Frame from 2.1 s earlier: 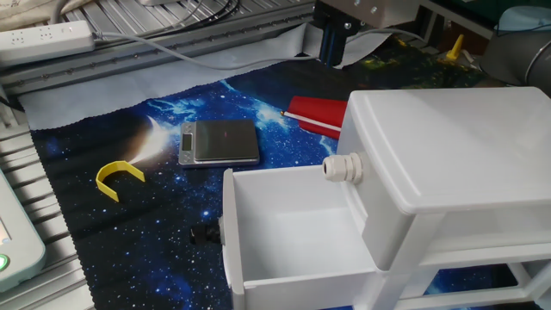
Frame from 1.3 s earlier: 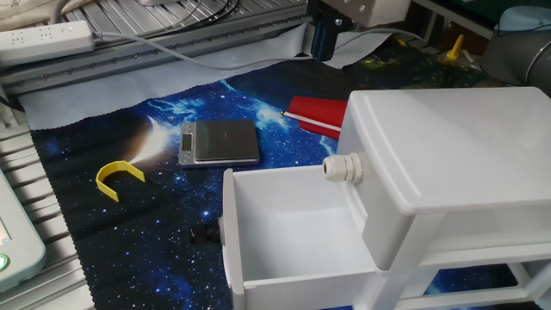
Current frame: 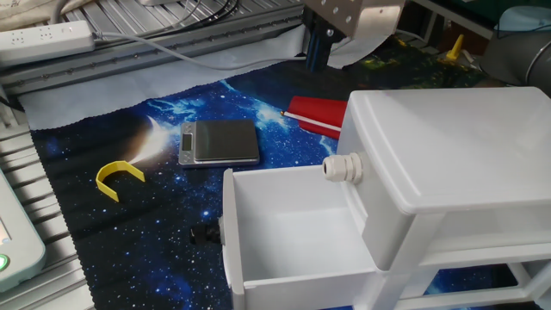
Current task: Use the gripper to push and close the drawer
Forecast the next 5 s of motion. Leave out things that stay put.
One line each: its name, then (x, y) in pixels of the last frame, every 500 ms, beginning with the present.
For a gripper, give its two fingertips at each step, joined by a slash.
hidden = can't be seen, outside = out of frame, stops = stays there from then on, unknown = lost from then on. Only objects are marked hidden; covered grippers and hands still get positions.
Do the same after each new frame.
robot gripper: (318, 71)/(312, 67) (315, 82)/(310, 78) (309, 87)/(304, 83) (306, 87)/(300, 83) (303, 86)/(298, 82) (298, 86)/(293, 82) (288, 88)/(283, 83) (282, 90)/(277, 86) (282, 90)/(277, 86) (270, 81)/(265, 77) (255, 91)/(250, 86)

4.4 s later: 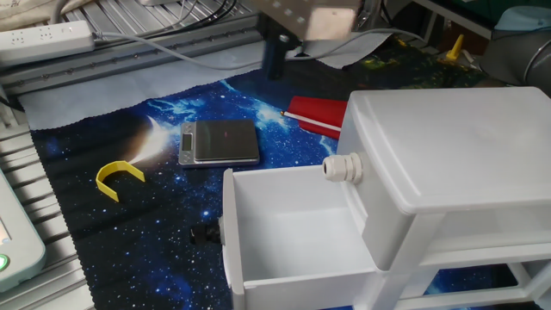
robot gripper: (273, 79)/(268, 75) (258, 89)/(253, 84) (244, 99)/(238, 94) (229, 108)/(224, 103) (221, 106)/(217, 98) (213, 104)/(211, 93) (176, 121)/(178, 99) (156, 146)/(160, 108) (158, 152)/(163, 113) (157, 159)/(162, 118) (155, 175)/(160, 130)

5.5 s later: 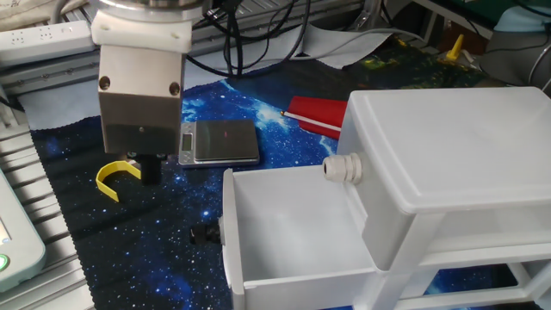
white drawer with black knob: (298, 236) (298, 236) (298, 236) (298, 236) (298, 236) (298, 236) (298, 236) (299, 236) (322, 235) (339, 235) (349, 235)
robot gripper: (151, 184)/(155, 137) (141, 217)/(146, 164) (143, 235)/(146, 179) (146, 243)/(150, 186) (159, 258)/(161, 199) (177, 268)/(177, 207) (193, 274)/(191, 212) (212, 276)/(207, 214) (242, 272)/(234, 211) (260, 269)/(249, 208) (275, 267)/(262, 207)

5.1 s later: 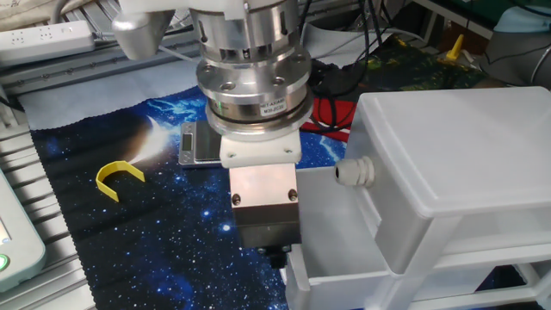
white drawer with black knob: (351, 235) (351, 235) (351, 235) (353, 235) (355, 235) (376, 232) (386, 235) (388, 235) (388, 235) (391, 235) (407, 234)
white plastic drawer cabinet: (460, 198) (460, 198) (460, 198) (460, 198) (460, 198) (460, 198) (465, 199) (466, 199) (466, 199) (467, 199) (473, 198)
robot gripper: (278, 267)/(264, 207) (263, 266)/(250, 206) (245, 265)/(232, 205) (258, 270)/(243, 209) (286, 279)/(267, 217) (314, 270)/(291, 210) (325, 268)/(300, 207) (300, 265)/(277, 205) (297, 270)/(274, 209) (317, 268)/(291, 208) (345, 258)/(317, 200)

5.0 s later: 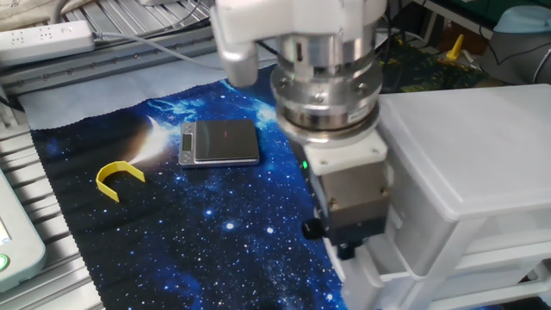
robot gripper: (345, 258)/(317, 200) (335, 254)/(306, 196) (307, 260)/(279, 201) (277, 257)/(245, 199) (231, 232)/(180, 179) (193, 216)/(126, 167) (184, 238)/(116, 186) (186, 252)/(120, 197) (198, 257)/(126, 206) (206, 245)/(122, 208) (200, 233)/(111, 203)

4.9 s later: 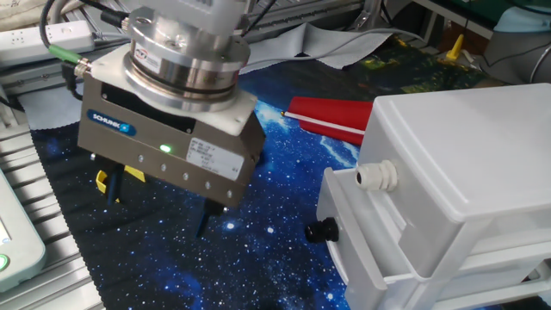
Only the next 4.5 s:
robot gripper: (199, 237)/(109, 205) (204, 220)/(117, 194) (215, 220)/(127, 197) (204, 223)/(115, 201) (176, 226)/(83, 201) (170, 227)/(76, 200) (173, 226)/(82, 198) (180, 217)/(92, 189) (215, 208)/(128, 183) (250, 198)/(164, 176)

